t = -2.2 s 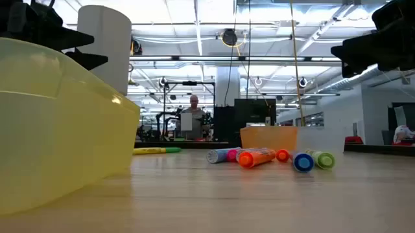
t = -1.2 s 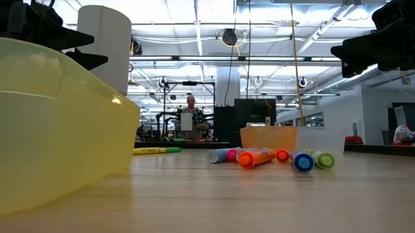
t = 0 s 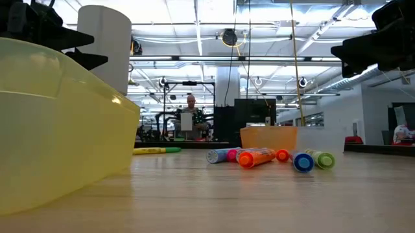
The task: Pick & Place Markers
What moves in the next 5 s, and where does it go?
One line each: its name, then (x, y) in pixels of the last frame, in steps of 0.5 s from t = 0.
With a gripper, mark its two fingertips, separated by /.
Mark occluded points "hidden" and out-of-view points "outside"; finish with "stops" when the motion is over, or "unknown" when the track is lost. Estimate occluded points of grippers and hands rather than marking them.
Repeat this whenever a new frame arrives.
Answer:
robot's left gripper: (108, 57)/(93, 39) (108, 57)/(93, 39) (108, 57)/(93, 39) (108, 57)/(93, 39) (108, 57)/(93, 39) (108, 57)/(93, 39) (108, 57)/(93, 39) (108, 57)/(93, 39) (108, 57)/(93, 39) (108, 47)/(96, 27) (109, 81)/(104, 58)
robot's right gripper: (344, 58)/(336, 63) (344, 58)/(336, 63) (344, 58)/(336, 63) (344, 58)/(336, 63) (343, 51)/(335, 56) (343, 46)/(334, 52) (343, 39)/(334, 47) (337, 34)/(330, 42) (338, 28)/(331, 36) (339, 21)/(332, 29) (339, 22)/(332, 28)

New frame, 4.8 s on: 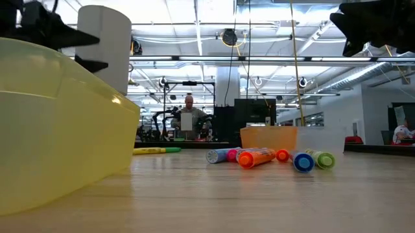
robot's left gripper: (109, 66)/(101, 43) (109, 94)/(112, 87) (67, 125)/(72, 125) (58, 140)/(69, 143) (72, 152)/(79, 154) (75, 144)/(81, 145) (56, 139)/(64, 143) (57, 141)/(65, 144) (57, 141)/(64, 144) (64, 153)/(71, 154) (64, 155)/(66, 155)

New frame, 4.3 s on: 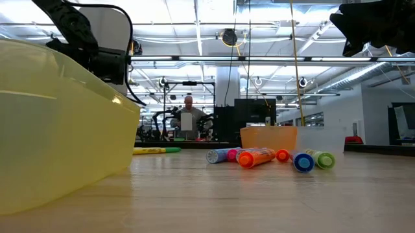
brown-capped marker: hidden hidden hidden (149, 68) (181, 55) (213, 43) (245, 30) (243, 29) (242, 28) (249, 32) (266, 43)
robot's left gripper: (61, 144)/(68, 146) (61, 154)/(67, 156) (75, 145)/(77, 145) (151, 70)/(151, 69) (215, 38)/(216, 37) (248, 33)/(248, 32) (245, 36)/(245, 35) (242, 34)/(242, 33) (242, 34)/(242, 33) (243, 33)/(243, 31) (225, 23)/(229, 18)
robot's right gripper: (339, 22)/(332, 29) (339, 22)/(332, 29) (339, 22)/(332, 29) (325, 40)/(322, 46) (295, 36)/(294, 45) (257, 16)/(256, 27) (253, 20)/(253, 29) (257, 13)/(255, 25) (241, 7)/(241, 17) (240, 12)/(240, 13) (250, 31)/(251, 32)

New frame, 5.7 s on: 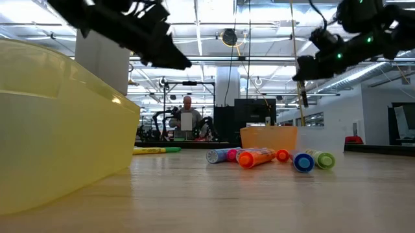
brown-capped marker: (302, 83) (315, 106) hidden hidden hidden hidden hidden hidden hidden hidden hidden
thin light green marker: hidden hidden hidden hidden hidden hidden hidden (125, 140) (168, 116) (223, 137) (169, 145)
robot's left gripper: (185, 65)/(191, 63) (178, 64)/(184, 62) (175, 67)/(181, 66) (135, 117)/(142, 118) (104, 136)/(113, 137) (95, 148)/(104, 153) (88, 155)/(94, 157) (94, 151)/(95, 151) (152, 96)/(153, 96) (187, 49)/(187, 49) (173, 109)/(178, 109)
robot's right gripper: (298, 76)/(299, 75) (311, 92)/(314, 91) (298, 73)/(306, 75) (294, 59)/(300, 64) (292, 55)/(297, 61) (292, 55)/(297, 61) (291, 54)/(296, 60) (291, 54)/(295, 60) (287, 50)/(291, 57) (279, 44)/(280, 49) (266, 69)/(269, 70)

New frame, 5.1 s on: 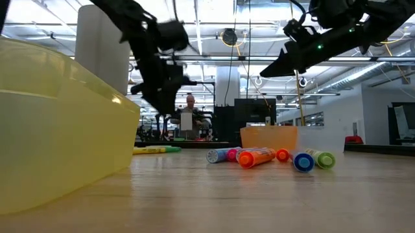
thin light green marker: (159, 147) (139, 146) (139, 146) (141, 146) (143, 146) (150, 144) (193, 80) (234, 33) (239, 27) (264, 45) (356, 135)
robot's left gripper: (164, 117)/(172, 117) (133, 128)/(146, 132) (131, 141)/(144, 145) (127, 145)/(141, 147) (131, 148)/(136, 148) (144, 142)/(145, 142) (194, 80)/(194, 80) (232, 36)/(232, 35) (233, 34)/(233, 33) (234, 32)/(234, 31) (229, 41)/(229, 40)
robot's right gripper: (265, 71)/(269, 72) (267, 73)/(270, 74) (267, 73)/(270, 74) (267, 73)/(270, 74) (267, 73)/(270, 74) (267, 73)/(270, 74) (266, 72)/(269, 73) (255, 39)/(256, 44) (251, 8)/(251, 16) (236, 17)/(237, 24) (256, 38)/(256, 39)

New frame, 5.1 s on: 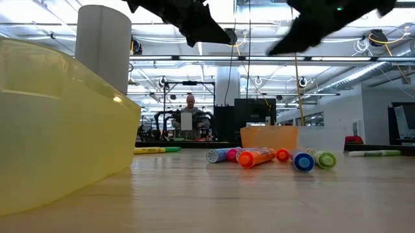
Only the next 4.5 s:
thin light green marker: (375, 153) (381, 154) (389, 155) (394, 156) (374, 147) (329, 112) (303, 107) hidden hidden hidden
robot's left gripper: (229, 42)/(229, 41) (222, 52)/(224, 50) (219, 56)/(221, 55) (216, 60)/(218, 59) (222, 48)/(223, 47) (222, 48)/(223, 47) (218, 53)/(220, 52) (180, 85)/(183, 85) (126, 106)/(135, 107) (103, 137)/(113, 139)
robot's right gripper: (274, 53)/(274, 54) (372, 122)/(366, 118) (377, 143)/(374, 141) (399, 160)/(395, 158) (376, 153)/(375, 153) (305, 90)/(305, 90) (289, 87)/(289, 87) (285, 97)/(293, 97) (267, 55)/(272, 61) (265, 40)/(267, 46)

